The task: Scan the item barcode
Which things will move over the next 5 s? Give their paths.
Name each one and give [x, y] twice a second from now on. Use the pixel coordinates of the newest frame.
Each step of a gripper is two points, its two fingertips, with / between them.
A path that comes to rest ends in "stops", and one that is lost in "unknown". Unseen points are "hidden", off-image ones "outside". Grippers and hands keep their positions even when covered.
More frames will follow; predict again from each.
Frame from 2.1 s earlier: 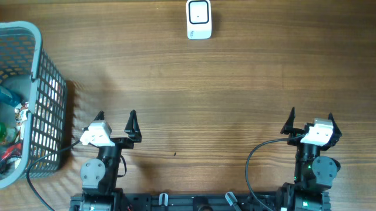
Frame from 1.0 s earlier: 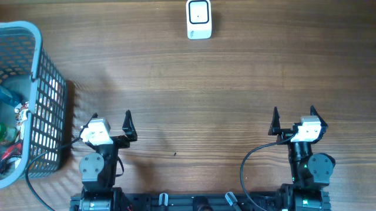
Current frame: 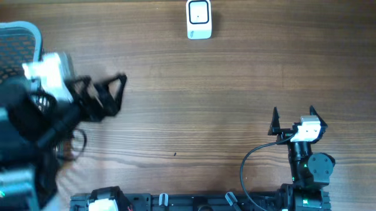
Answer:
blue mouthwash bottle: hidden hidden hidden [8, 95] [4, 90] [1, 86] [40, 23] [150, 64] [173, 79] stops
robot's left gripper: [92, 80]/[124, 78] outside outside outside outside outside outside [159, 54]/[162, 53] [169, 66]/[172, 65] [158, 65]/[177, 61] outside

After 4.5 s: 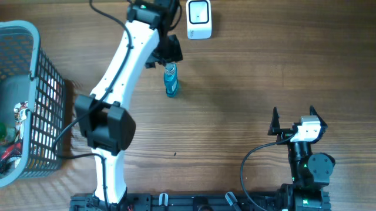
robot's left gripper: [158, 65]/[177, 61] outside outside [1, 139]/[8, 115] [32, 120]/[46, 100] [33, 115]/[33, 115] [28, 121]/[43, 95] [32, 129]/[46, 106] [35, 132]/[49, 110] [42, 129]/[55, 106] [47, 125]/[47, 125]

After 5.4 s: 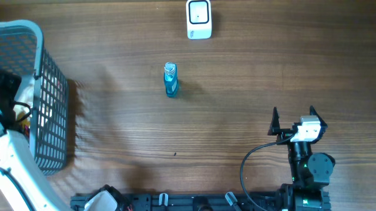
white and brown snack pouch: [32, 107] [32, 108] [32, 110] [25, 79] [27, 58] [66, 79] [106, 100] [130, 113] stops
robot's left gripper: [4, 79]/[5, 79] [14, 106]/[28, 77] [42, 105]/[54, 82] [48, 96]/[48, 96] [9, 50]/[9, 50] [135, 85]/[135, 85] [147, 111]/[147, 111] [81, 71]/[116, 54] outside [16, 94]/[38, 75] [46, 94]/[63, 81]

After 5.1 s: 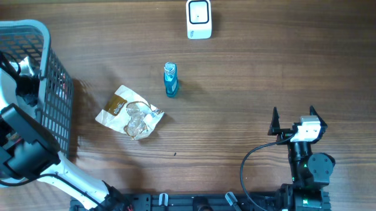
small red tissue pack: [61, 86] [59, 86] hidden [92, 69] [176, 90] [194, 100] [192, 99] [191, 97] stops
robot's left gripper: [50, 95]/[66, 81] [61, 88]/[62, 88] outside [92, 69]/[93, 69] [200, 90]/[200, 90] [192, 89]/[199, 89] [158, 54]/[190, 52] outside outside outside/[6, 85] outside

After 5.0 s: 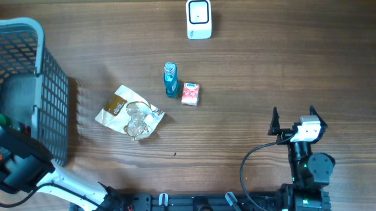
black and red packet: [16, 144] [16, 144] hidden [15, 155] [15, 156] [18, 157] [23, 153] [31, 147] [39, 141] [119, 123] [198, 105]
green-lidded jar: [8, 125] [6, 133] [4, 151] hidden hidden hidden hidden hidden hidden hidden [11, 156]
robot's left gripper: outside outside/[2, 113] [10, 130]/[15, 111] [26, 124]/[43, 102] [33, 147]/[47, 122] [50, 128]/[51, 127] [33, 134]/[46, 116] [27, 157]/[37, 137] [38, 133]/[38, 133] outside [204, 96]/[204, 96]

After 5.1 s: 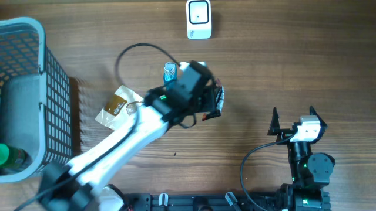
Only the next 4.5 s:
black and red packet: [214, 102] [216, 93] stops
green-lidded jar: [11, 156] [11, 156] [11, 156] hidden hidden hidden hidden hidden [16, 123] [16, 123]
robot's left gripper: [211, 97]/[211, 97] [203, 84]/[219, 82] [24, 41]/[44, 25] outside outside outside/[0, 146] [0, 160]/[2, 135] outside/[11, 109] [2, 133]/[8, 110] [2, 129]/[6, 113]

